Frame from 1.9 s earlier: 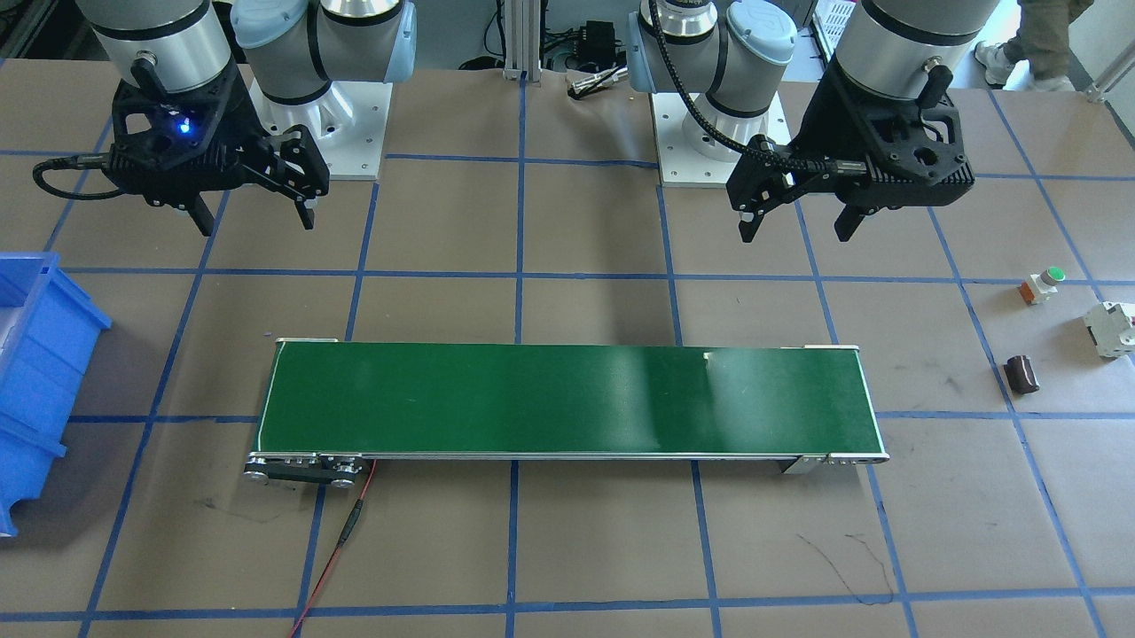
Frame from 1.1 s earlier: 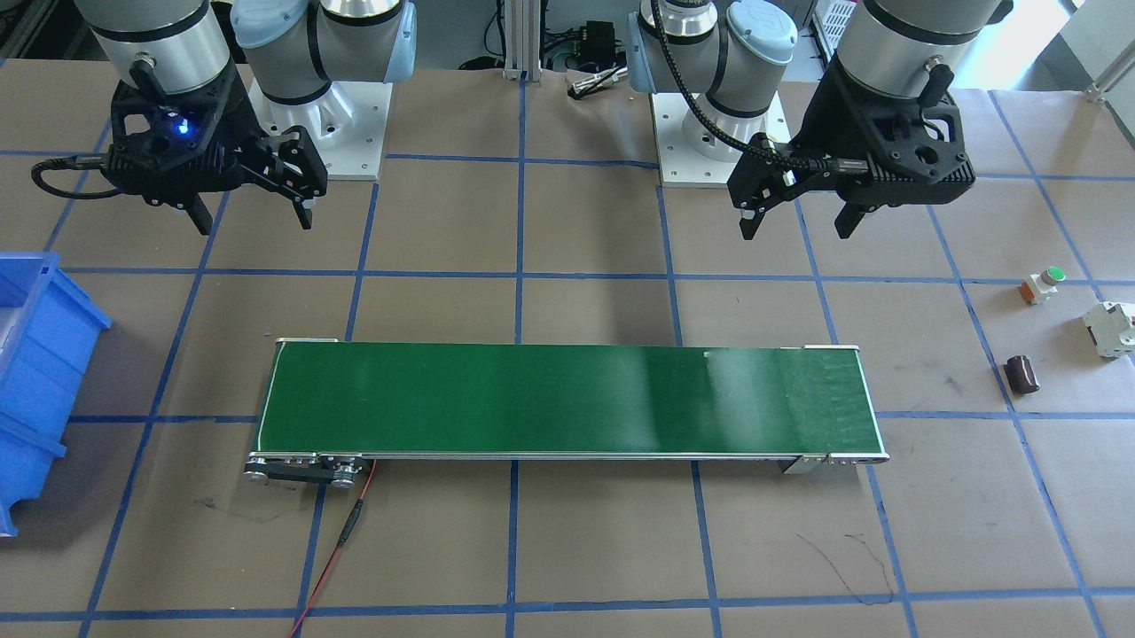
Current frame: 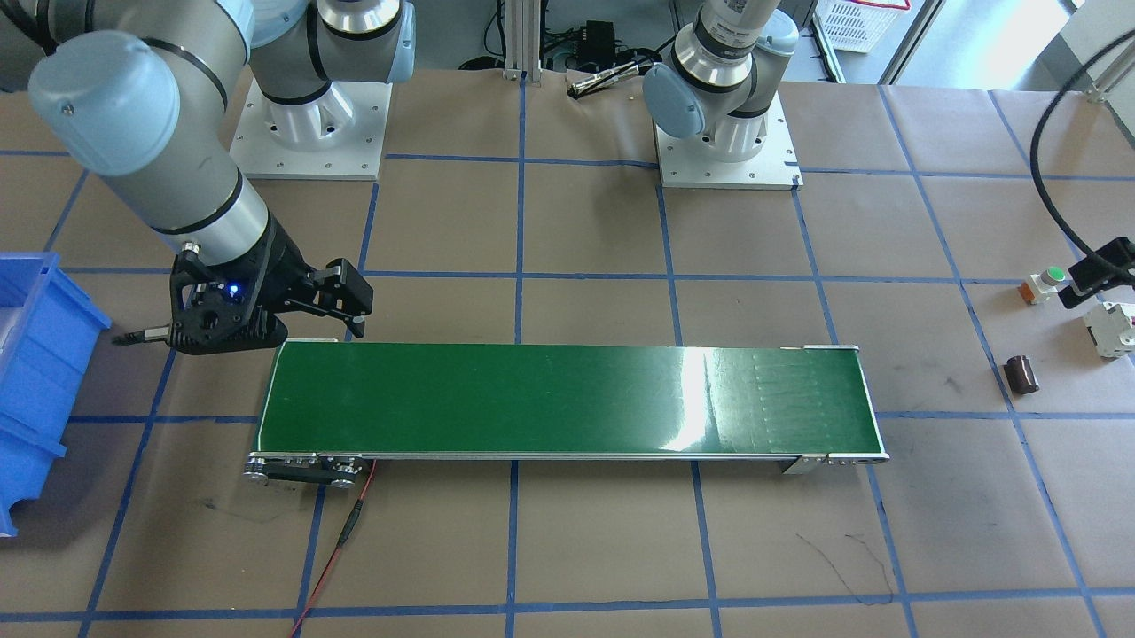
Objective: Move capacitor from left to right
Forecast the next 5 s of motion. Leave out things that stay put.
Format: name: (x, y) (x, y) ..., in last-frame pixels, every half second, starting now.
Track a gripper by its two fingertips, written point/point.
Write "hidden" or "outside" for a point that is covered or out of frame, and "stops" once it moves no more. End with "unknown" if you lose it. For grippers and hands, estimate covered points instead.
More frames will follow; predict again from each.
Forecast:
small dark cylindrical capacitor: (1021, 374) (1021, 374) (1021, 374) (1021, 374) (1021, 374) (1026, 372) (1015, 372) (969, 375) (920, 379) (867, 385) (823, 391)
robot's left gripper: (1132, 297)/(1063, 303) (1115, 379)/(1055, 380) (1072, 393)/(1015, 394) (1065, 383)/(1010, 383) (1049, 372)/(999, 372) (1031, 373)/(1007, 373) (1045, 361)/(1024, 362) (1025, 350)/(1000, 350) (913, 385)/(887, 384) (859, 391)/(834, 391) (835, 392)/(811, 392)
robot's right gripper: (360, 331)/(281, 340) (384, 368)/(312, 375) (398, 385)/(330, 387) (400, 397)/(334, 398) (400, 414)/(336, 408) (400, 421)/(336, 415) stops

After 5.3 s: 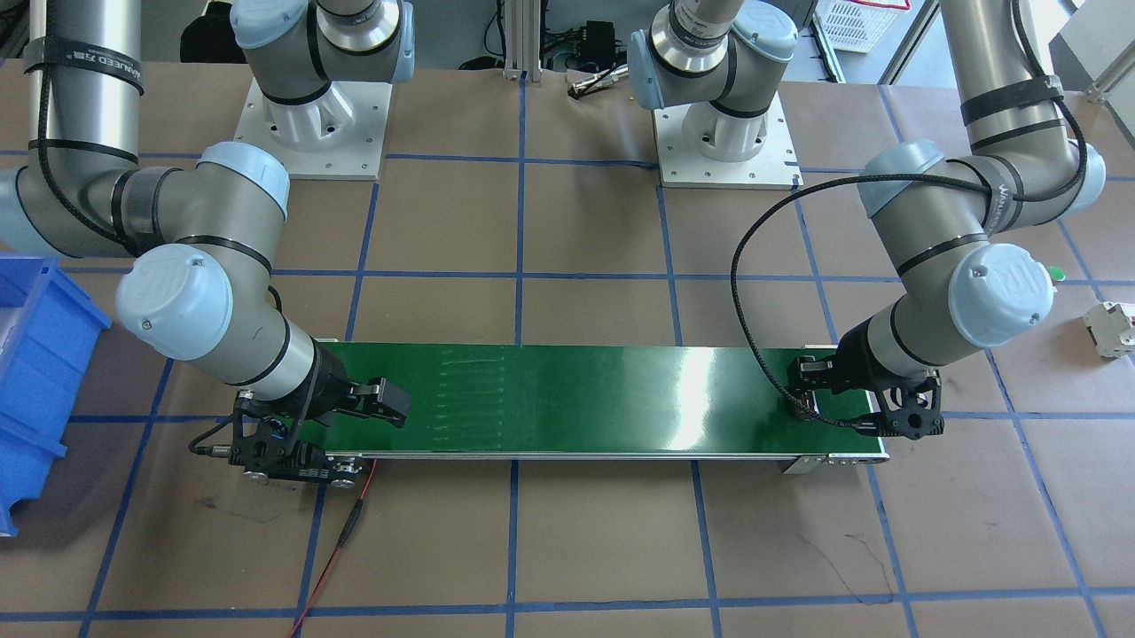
small dark cylindrical capacitor: (805, 397) (754, 396) (704, 395) (688, 395) (667, 395) (632, 395) (596, 395) (563, 395) (529, 395) (496, 395) (461, 394)
robot's left gripper: (829, 387)/(793, 389) (813, 363)/(752, 368) (817, 267)/(739, 268) (830, 165)/(741, 161) (834, 188)/(743, 184) stops
robot's right gripper: (401, 420)/(336, 419) (401, 420)/(336, 418) (402, 417)/(337, 415) (406, 409)/(342, 407) (407, 408)/(343, 406) (408, 407)/(344, 405) (417, 402)/(352, 405) stops

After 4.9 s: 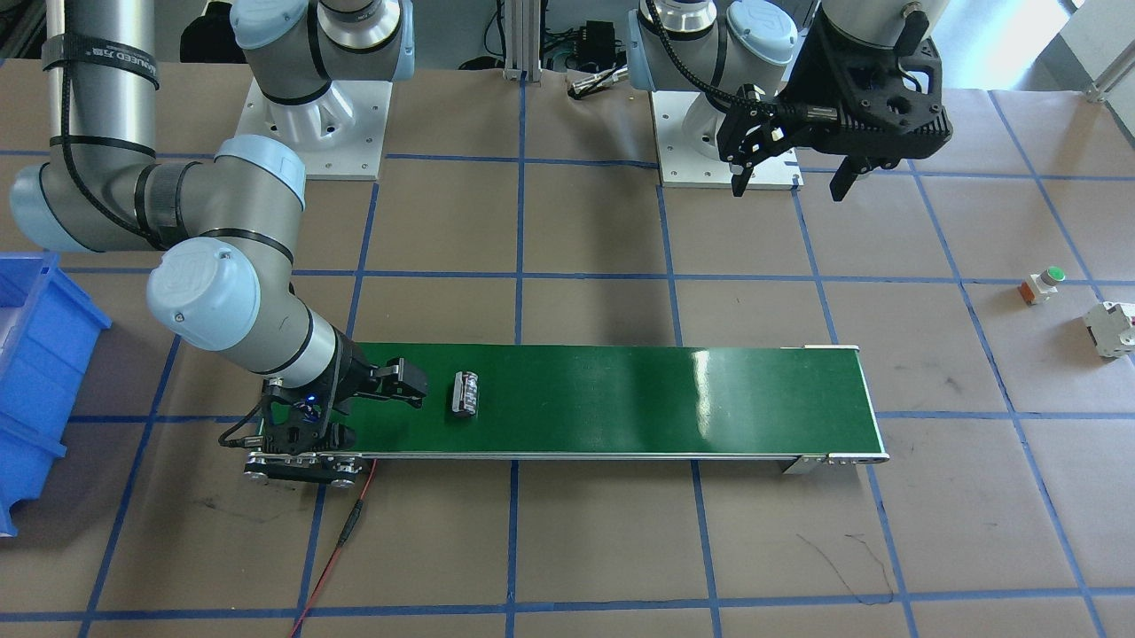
small dark cylindrical capacitor: (465, 393) (431, 395) (408, 394) (396, 392) (321, 380) (193, 359) (66, 338) hidden hidden hidden hidden
robot's right gripper: (418, 401)/(353, 406) (418, 400)/(352, 405) (419, 389)/(357, 393) (407, 391)/(375, 394) (392, 396)/(369, 398) (317, 389)/(291, 390) (122, 350)/(90, 354) outside outside outside outside

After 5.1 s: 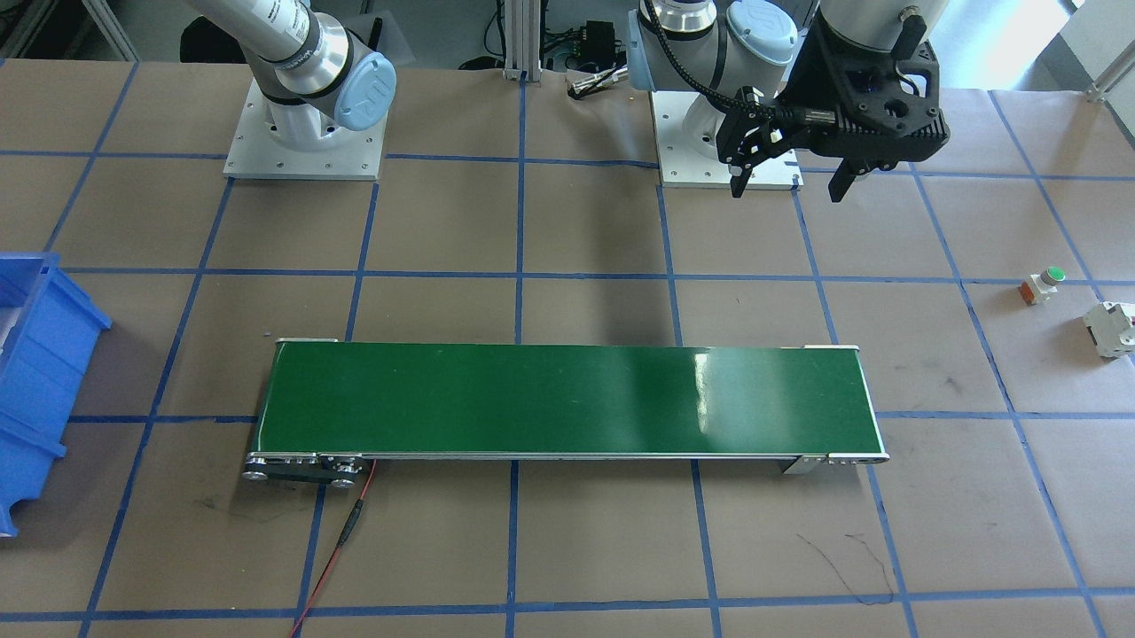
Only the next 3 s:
robot's right gripper: outside outside outside outside (137, 255)/(43, 252) (318, 239)/(229, 243) (357, 228)/(270, 234)

